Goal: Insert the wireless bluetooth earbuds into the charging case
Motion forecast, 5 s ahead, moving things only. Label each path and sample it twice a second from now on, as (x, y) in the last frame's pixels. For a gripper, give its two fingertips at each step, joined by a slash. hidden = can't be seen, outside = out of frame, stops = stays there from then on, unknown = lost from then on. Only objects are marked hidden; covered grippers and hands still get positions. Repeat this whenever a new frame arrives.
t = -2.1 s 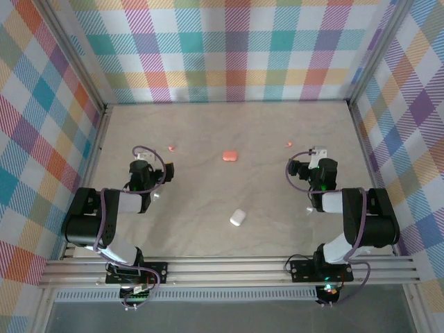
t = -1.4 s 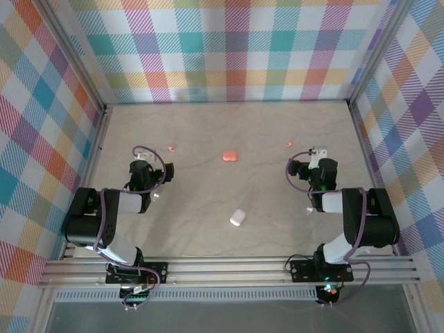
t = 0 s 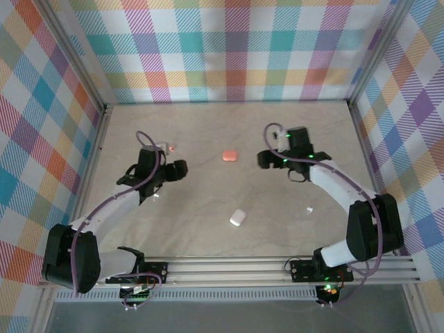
white charging case: (238, 217) (238, 217) (238, 217) (238, 208) (239, 200) hidden hidden (237, 146) stops
robot's left gripper: (166, 168)/(183, 166) (177, 193)/(196, 190) (176, 195)/(195, 193) (174, 193)/(193, 191) (180, 187)/(197, 190) (215, 165)/(226, 179) (232, 147)/(242, 158) (241, 147)/(244, 151) (242, 150)/(245, 154) stops
robot's right gripper: (261, 158)/(280, 155) (231, 221)/(249, 207) (232, 225)/(248, 209) (234, 223)/(244, 213) (232, 203)/(244, 198) (233, 154)/(245, 157) (230, 149)/(240, 153) (232, 144)/(244, 151) (239, 139)/(249, 150) (241, 145)/(253, 156) (236, 145)/(247, 155)

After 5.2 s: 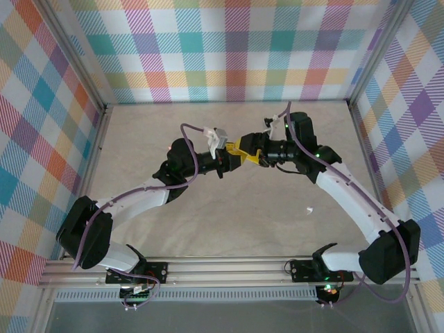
white charging case: (240, 149) (242, 151) (245, 153) hidden hidden (241, 146) (241, 147) (240, 147) (240, 147) (238, 141) (239, 140)
robot's left gripper: (245, 151)/(247, 154) (244, 151)/(249, 160) (238, 153)/(243, 162) (245, 154)/(248, 163) (249, 154)/(250, 158) (243, 150)/(244, 153) (240, 151)/(241, 153) (240, 152)/(241, 154) (240, 154)/(241, 156) (238, 147)/(239, 150) (244, 147)/(245, 149)
robot's right gripper: (237, 146)/(244, 153) (237, 151)/(245, 156) (242, 150)/(252, 151) (241, 154)/(251, 154) (241, 153)/(252, 152) (250, 143)/(261, 143) (249, 151)/(257, 149) (248, 147)/(256, 146) (248, 140)/(255, 142) (248, 142)/(252, 151) (243, 137)/(245, 148)

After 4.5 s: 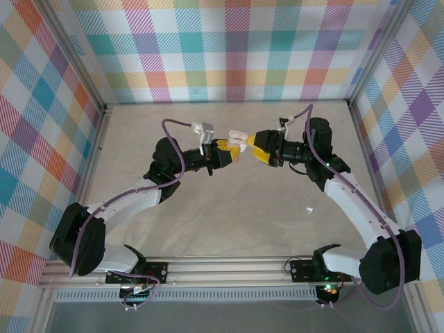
white charging case: (238, 141) (239, 140) (240, 139) (240, 142) (242, 145) (241, 147) (240, 147) (238, 154) (236, 164) (234, 173) (232, 177)
robot's left gripper: (238, 147)/(239, 150) (244, 147)/(245, 149) (244, 145)/(245, 148) (242, 147)/(246, 156) (229, 150)/(234, 162) (232, 151)/(237, 164) (239, 150)/(243, 160) (241, 152)/(243, 155) (235, 160)/(237, 164) (232, 177)/(233, 181) (230, 181)/(230, 186)
robot's right gripper: (248, 142)/(252, 151) (243, 137)/(245, 148) (241, 138)/(242, 145) (242, 144)/(244, 149) (245, 143)/(247, 146) (244, 148)/(246, 149) (243, 148)/(245, 150) (245, 148)/(251, 152) (284, 163)/(299, 170) (304, 211)/(318, 222) (304, 212)/(315, 222)

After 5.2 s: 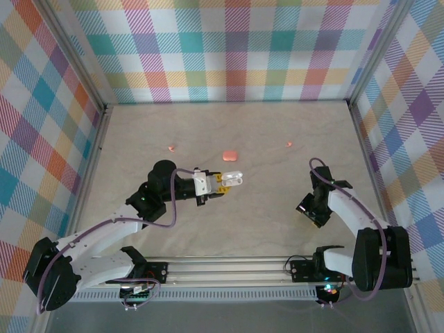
white charging case: (232, 179) (232, 182) (233, 183) (233, 184) (233, 185) (234, 186) (235, 186) (239, 186) (243, 184) stops
white earbud: hidden hidden hidden (309, 210) (309, 210) (307, 209) (307, 209) hidden hidden (250, 174) (247, 182)
robot's left gripper: (229, 181)/(230, 186) (229, 184)/(230, 188) (230, 185)/(231, 190) (230, 186)/(230, 191) (230, 187)/(231, 192) (230, 188)/(231, 192) (231, 189)/(232, 193) (235, 188)/(236, 193) (240, 186)/(240, 191) stops
robot's right gripper: (302, 212)/(313, 221) (299, 210)/(304, 215) (296, 205)/(301, 208) (314, 207)/(319, 210) (309, 205)/(315, 210) (306, 206)/(311, 210) (302, 199)/(304, 201) (291, 164)/(293, 165) (260, 155)/(262, 154) (249, 168)/(250, 165) (248, 183)/(249, 179)

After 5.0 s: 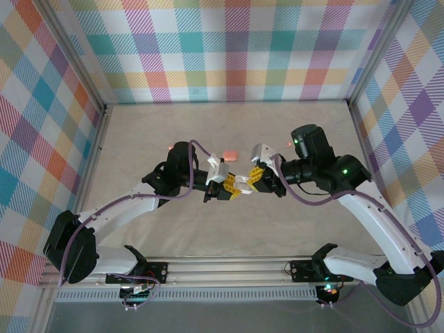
white charging case: (243, 185) (242, 187) (241, 188) (242, 187) (242, 185) (241, 185) (241, 183) (234, 169) (227, 157) (230, 157) (225, 154)
white earbud: (247, 182) (245, 185) (243, 185) (243, 185) (243, 185) (242, 185) (242, 185) (239, 170) (232, 159) (236, 157) (230, 155)
robot's left gripper: (241, 187)/(240, 191) (240, 189)/(239, 193) (239, 190)/(238, 195) (239, 191)/(238, 195) (240, 188)/(239, 192) (240, 188)/(239, 192) (240, 187)/(239, 191) (231, 172)/(232, 176) (225, 162)/(227, 166) stops
robot's right gripper: (248, 182)/(249, 179) (247, 188)/(247, 184) (246, 188)/(246, 185) (246, 191)/(246, 187) (246, 188)/(247, 185) (245, 189)/(246, 183) (244, 187)/(245, 177) (253, 162)/(262, 148) (251, 156)/(261, 156) (244, 153)/(249, 157) (240, 156)/(246, 161)

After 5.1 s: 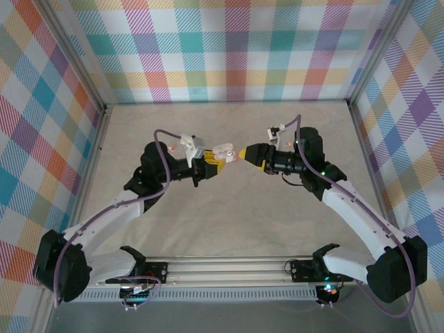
white charging case: (223, 153) (192, 162) (164, 171) (160, 176) (156, 180) (157, 180) (160, 179) (174, 173) (194, 168) (212, 165) (221, 166)
white earbud: (229, 154) (198, 161) (169, 171) (165, 176) (161, 180) (162, 180) (165, 179) (180, 173) (199, 168) (217, 166) (227, 168)
robot's left gripper: (222, 158)/(223, 162) (189, 169)/(192, 172) (164, 177)/(167, 180) (158, 184)/(161, 186) (156, 186)/(160, 188) (156, 186)/(160, 188) (158, 185)/(162, 188) (172, 180)/(176, 182) (194, 173)/(196, 176) (211, 169)/(213, 172) (223, 170)/(224, 174)
robot's right gripper: (241, 154)/(248, 159) (216, 153)/(226, 156) (171, 186)/(178, 184) (152, 191)/(158, 187) (153, 195)/(159, 190) (152, 196)/(158, 191) (161, 195)/(164, 193) (204, 180)/(207, 178) (225, 157)/(227, 156) (239, 142)/(241, 141) (232, 152)/(233, 149)

